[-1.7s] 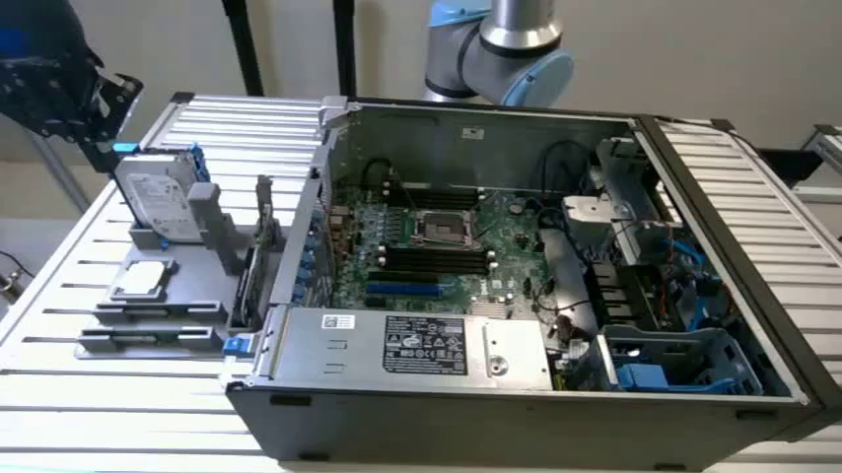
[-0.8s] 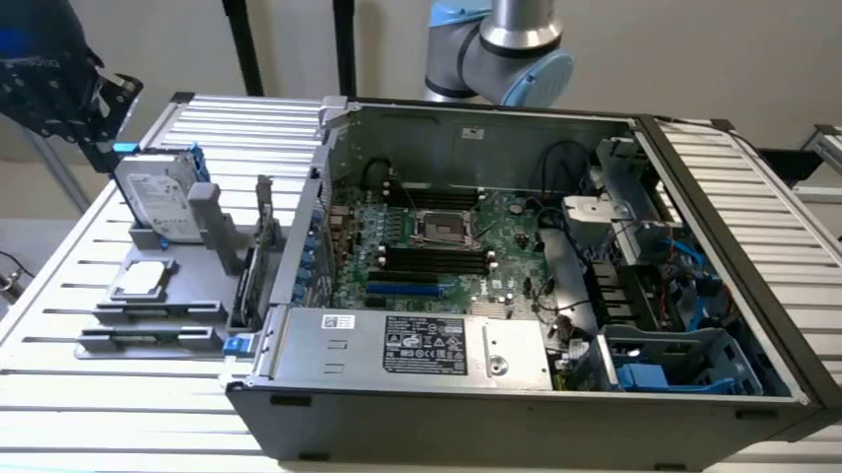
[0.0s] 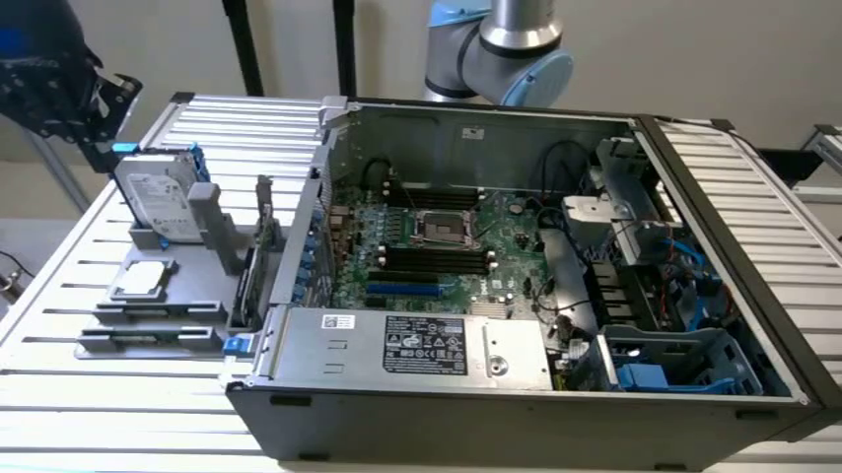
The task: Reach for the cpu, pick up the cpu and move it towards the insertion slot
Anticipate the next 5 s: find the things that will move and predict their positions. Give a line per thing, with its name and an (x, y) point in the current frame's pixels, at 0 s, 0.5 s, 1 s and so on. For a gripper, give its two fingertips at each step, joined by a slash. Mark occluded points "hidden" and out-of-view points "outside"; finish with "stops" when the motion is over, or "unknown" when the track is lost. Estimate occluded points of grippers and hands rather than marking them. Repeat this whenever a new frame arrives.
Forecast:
black two-finger gripper: (104, 168)/(112, 167) (90, 170)/(98, 169) (77, 172)/(85, 171) (69, 173)/(77, 172) (70, 173)/(78, 172) (66, 174)/(84, 172) (58, 175)/(92, 173) (49, 176)/(101, 174) (41, 177)/(109, 174) (35, 179)/(116, 177) (41, 188)/(117, 186)

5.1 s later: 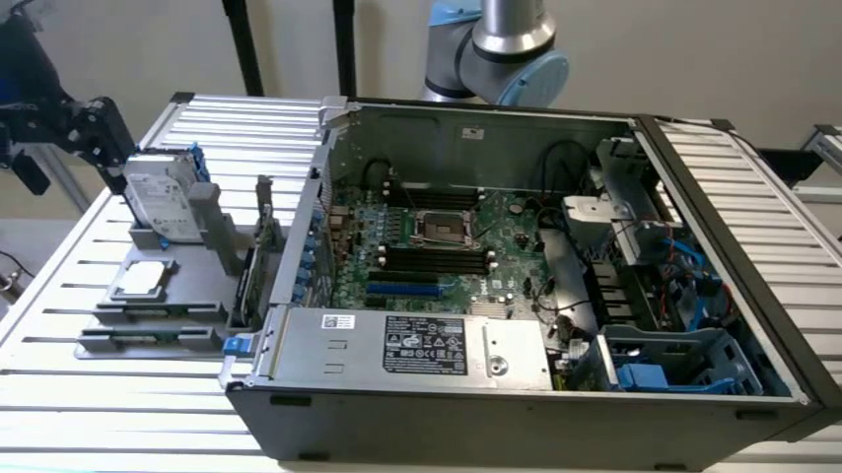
black two-finger gripper: (42, 189)/(117, 188) (46, 196)/(121, 195) (50, 203)/(125, 203) (55, 210)/(129, 210) (61, 216)/(134, 216) (68, 223)/(139, 223) (74, 229)/(143, 229) (80, 235)/(148, 235) (84, 240)/(151, 240) (88, 246)/(154, 246) (92, 251)/(157, 251)

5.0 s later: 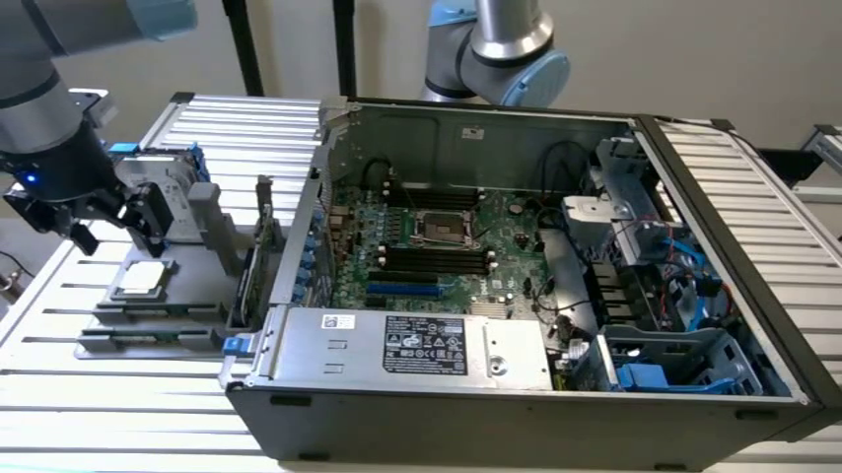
black two-finger gripper: (92, 251)/(157, 251) (95, 256)/(159, 257) (98, 260)/(162, 262) (101, 265)/(164, 267) (104, 270)/(166, 271) (106, 274)/(168, 275) (108, 276)/(168, 277) (109, 277)/(168, 277) (111, 278)/(168, 278) stops

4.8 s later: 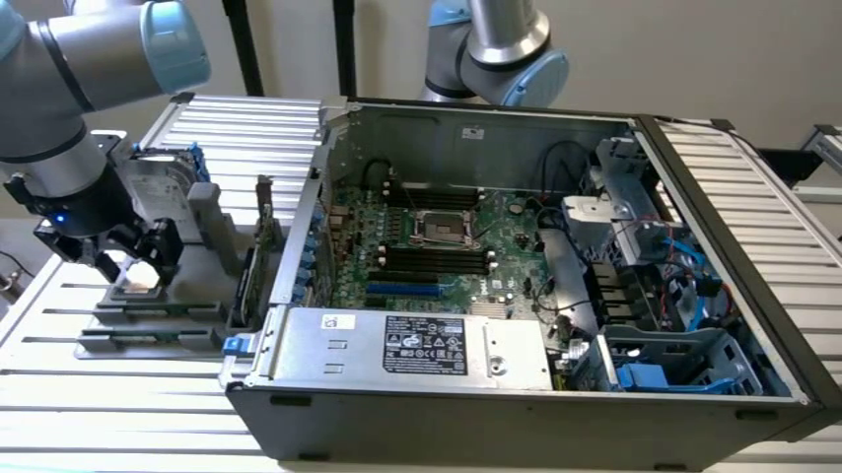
square silver CPU: (141, 277) (141, 277) (141, 277) (138, 272) (133, 263) (127, 254) (122, 244) (119, 231) (116, 217) (113, 204) (119, 187)
black two-finger gripper: (114, 279)/(166, 280) (118, 280)/(164, 280) (122, 281)/(162, 281) (120, 276)/(159, 276) (115, 267)/(154, 267) (109, 258)/(149, 258) (104, 250)/(143, 250) (100, 236)/(141, 236) (96, 222)/(139, 222) (92, 209)/(137, 209) (96, 191)/(146, 192)

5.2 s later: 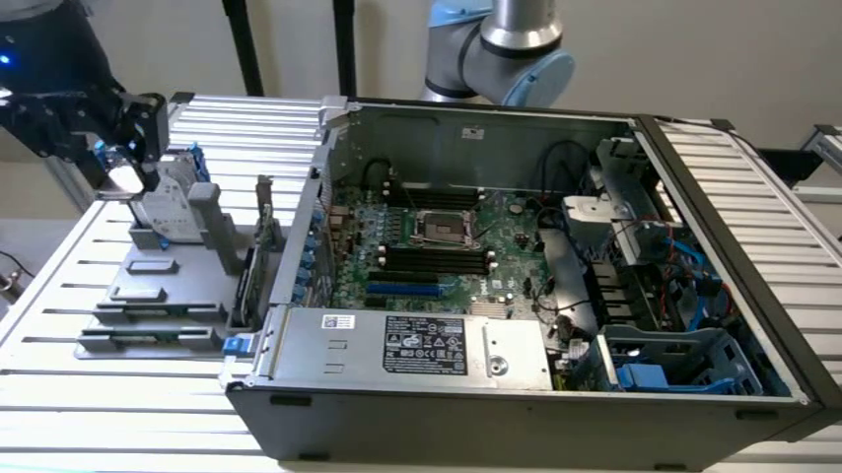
square silver CPU: (122, 180) (135, 164) (151, 151) (172, 143) (193, 136) (214, 129) (240, 127) (265, 125) (291, 124) (316, 124) (342, 124)
black two-finger gripper: (100, 184)/(150, 185) (111, 167)/(163, 168) (125, 153)/(180, 155) (146, 146)/(201, 147) (167, 138)/(223, 140) (188, 130)/(245, 133) (212, 128)/(269, 131) (237, 127)/(294, 130) (262, 126)/(319, 130) (288, 127)/(345, 130) (313, 127)/(369, 130)

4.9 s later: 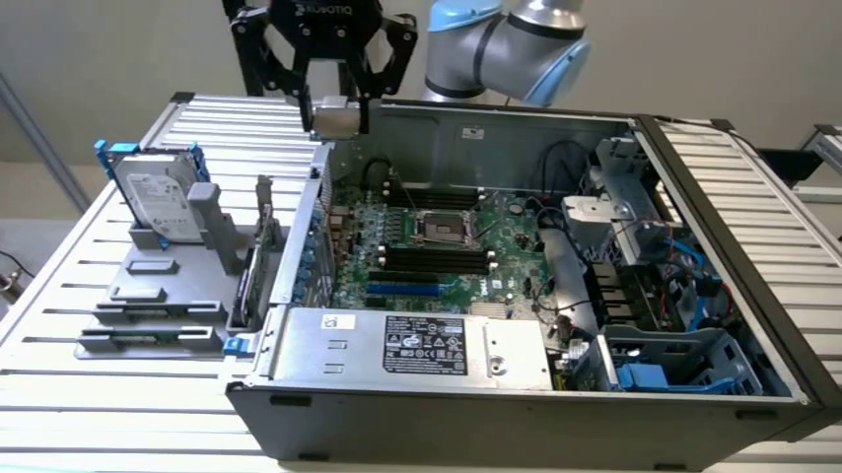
square silver CPU: (337, 124) (361, 124) (386, 124) (409, 123) (425, 118) (436, 113) (444, 108) (453, 102) stops
black two-finger gripper: (308, 127)/(364, 130) (333, 127)/(389, 130) (359, 128)/(414, 130) (382, 128)/(436, 129) (400, 123)/(452, 124) (412, 118)/(462, 119) (420, 112)/(469, 114) (429, 106)/(476, 109) stops

